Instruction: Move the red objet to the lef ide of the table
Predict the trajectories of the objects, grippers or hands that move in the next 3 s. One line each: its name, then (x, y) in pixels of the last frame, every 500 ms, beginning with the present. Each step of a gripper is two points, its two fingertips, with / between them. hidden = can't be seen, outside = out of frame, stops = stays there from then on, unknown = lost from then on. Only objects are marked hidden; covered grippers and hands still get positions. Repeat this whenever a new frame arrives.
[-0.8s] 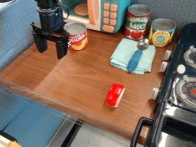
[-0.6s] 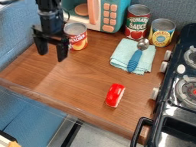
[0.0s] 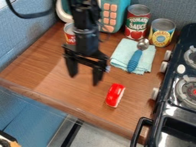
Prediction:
red and white toy sushi: (115, 95) (115, 95) (116, 94) (110, 88) (77, 70) (55, 61) (46, 62)
black robot gripper: (73, 76)/(96, 85) (90, 89)/(113, 99) (101, 94)/(123, 104) (100, 88)/(117, 96) (70, 70)/(83, 77) (47, 61)/(60, 67) (38, 59)/(52, 64)

